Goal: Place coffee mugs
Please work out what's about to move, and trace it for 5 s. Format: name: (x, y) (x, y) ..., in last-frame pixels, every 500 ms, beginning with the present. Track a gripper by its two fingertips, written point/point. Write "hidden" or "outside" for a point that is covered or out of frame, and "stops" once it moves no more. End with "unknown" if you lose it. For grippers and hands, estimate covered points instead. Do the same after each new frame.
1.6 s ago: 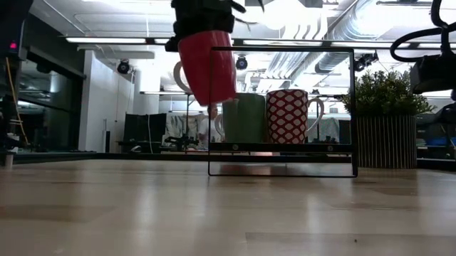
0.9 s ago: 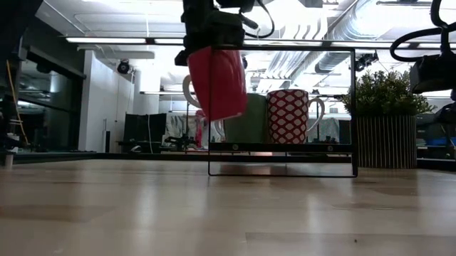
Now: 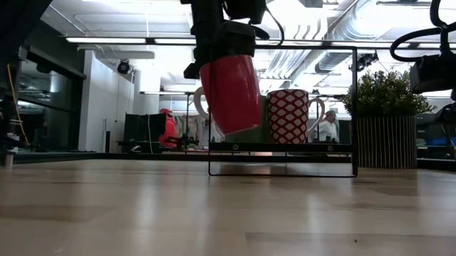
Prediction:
red mug: (230, 95) (232, 99) (233, 104) (236, 106) (237, 107) (237, 107) (240, 107) stops
robot's left gripper: (220, 103)/(220, 103) (221, 108)/(221, 108) (222, 110)/(224, 109) (225, 110)/(228, 109) (227, 110)/(231, 107) (228, 109)/(235, 105) (249, 71)/(255, 65) (206, 23)/(210, 14) outside outside outside

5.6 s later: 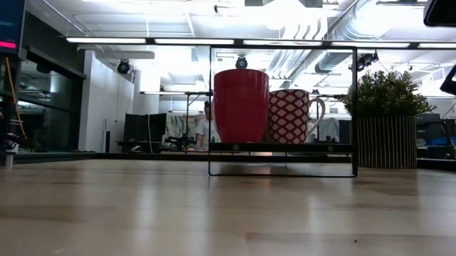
blue and white floral mug: hidden (4, 96) (113, 111) (223, 127) (232, 127) stops
robot's left gripper: outside outside (38, 143)/(22, 147) (173, 139)/(172, 141) (125, 65)/(116, 63) (36, 53)/(26, 50) (65, 60)/(62, 57) (65, 63)/(60, 61) stops
robot's right gripper: outside outside outside outside outside/(455, 26) outside (303, 12)/(302, 19) (270, 29)/(274, 40) (251, 24)/(266, 49) (266, 39)/(282, 55) (255, 56)/(275, 71)

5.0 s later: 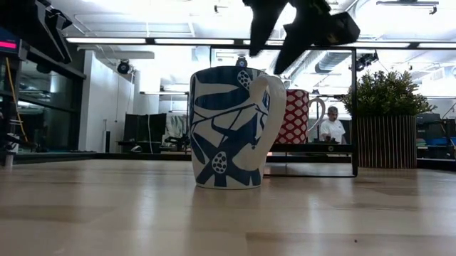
blue and white floral mug: (232, 127) (232, 127) (227, 126) (221, 125) (215, 124) (210, 124) (200, 115) (176, 71) hidden (254, 4) (289, 25)
robot's right gripper: (255, 56)/(275, 71) (248, 77)/(267, 88) (248, 77)/(262, 86) (242, 100)/(256, 107) (233, 104)/(248, 112) (225, 100)/(241, 109) (224, 102)/(239, 111) (220, 113)/(222, 114) outside outside (290, 22)/(290, 22)

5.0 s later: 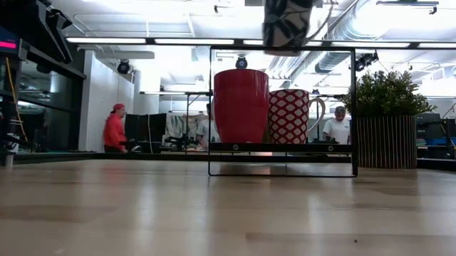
blue and white floral mug: (289, 25) (304, 50) (318, 75) (306, 93) (301, 106) stops
robot's right gripper: (290, 22)/(290, 22) (337, 35)/(337, 35) (321, 73)/(321, 73) (312, 93)/(312, 93) (306, 105)/(306, 106) (303, 102)/(307, 103) (306, 60)/(310, 64) (326, 1)/(326, 7) (323, 25)/(321, 30) (372, 38)/(365, 44) (381, 58)/(373, 63)

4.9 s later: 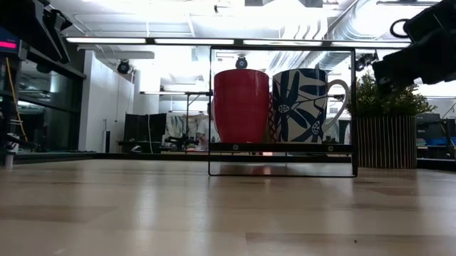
robot's left gripper: (67, 62)/(60, 60) (67, 62)/(60, 60) (67, 62)/(60, 60) (67, 62)/(60, 60) (122, 4)/outside (115, 5)/outside (115, 36)/(111, 29) (117, 60)/(113, 54) stops
robot's right gripper: (383, 61)/(375, 66) (375, 54)/(368, 58) stops

